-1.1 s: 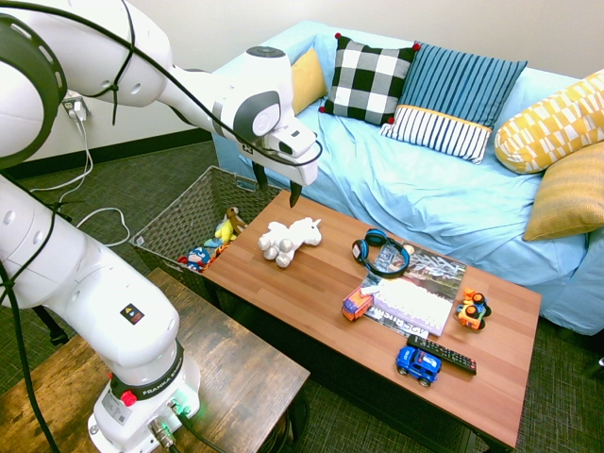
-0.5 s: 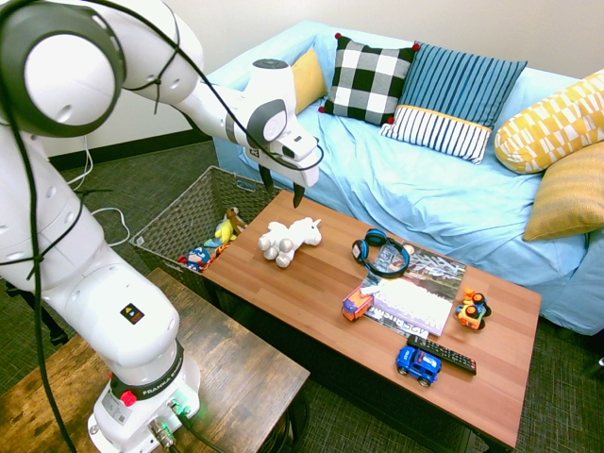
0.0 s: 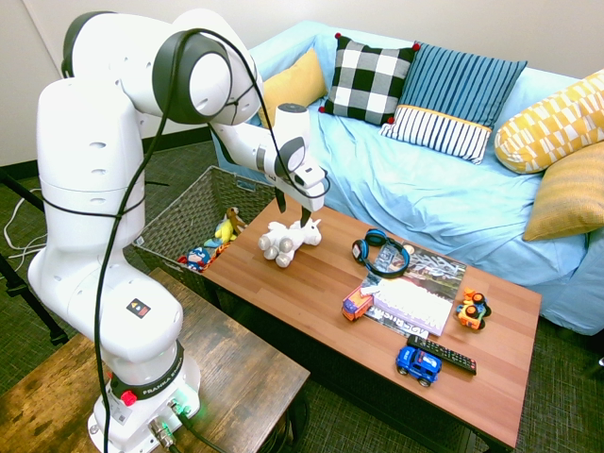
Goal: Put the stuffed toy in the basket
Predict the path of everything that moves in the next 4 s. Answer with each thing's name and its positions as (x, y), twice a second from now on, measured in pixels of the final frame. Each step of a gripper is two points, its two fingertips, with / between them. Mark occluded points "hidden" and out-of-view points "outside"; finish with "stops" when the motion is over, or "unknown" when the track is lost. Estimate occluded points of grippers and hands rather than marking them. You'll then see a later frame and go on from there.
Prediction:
white stuffed unicorn: (289, 241) (289, 241) (289, 241) (288, 240) (281, 226) (257, 205) (216, 201) (201, 204) (207, 204)
gripper: (303, 222)/(285, 209) (304, 237)/(287, 223) (308, 245)/(292, 231) (305, 246)/(293, 236) (301, 236)/(294, 231) (265, 194)/(261, 192) (225, 196)/(221, 195) (212, 201)/(208, 201) (216, 200)/(212, 200)

